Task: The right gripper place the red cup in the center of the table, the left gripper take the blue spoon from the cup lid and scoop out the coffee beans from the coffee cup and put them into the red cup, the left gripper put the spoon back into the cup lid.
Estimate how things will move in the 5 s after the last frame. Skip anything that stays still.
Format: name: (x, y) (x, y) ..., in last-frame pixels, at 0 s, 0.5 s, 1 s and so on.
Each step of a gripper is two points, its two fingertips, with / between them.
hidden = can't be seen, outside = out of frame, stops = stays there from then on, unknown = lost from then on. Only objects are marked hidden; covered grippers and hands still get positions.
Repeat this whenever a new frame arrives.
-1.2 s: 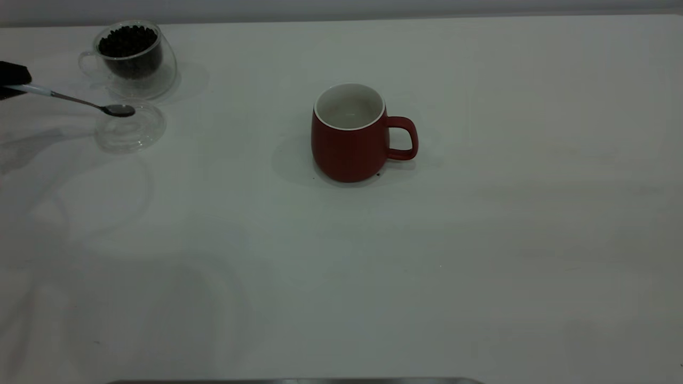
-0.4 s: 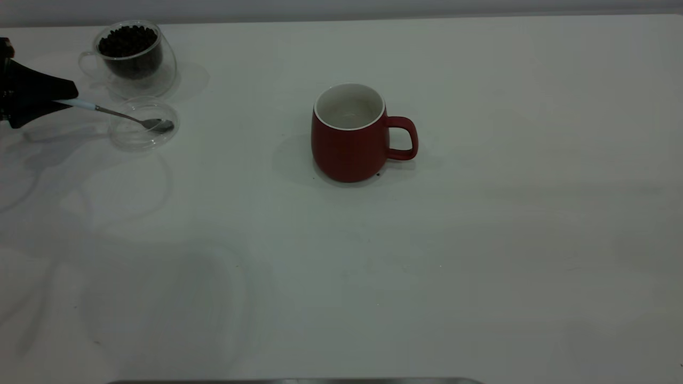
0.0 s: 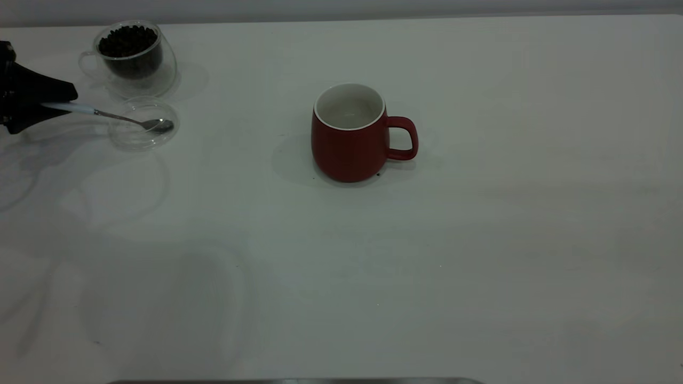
robot's left gripper: (67, 104)/(71, 92) (64, 128)/(77, 102) (35, 112)/(55, 92) outside outside outside outside outside outside outside outside

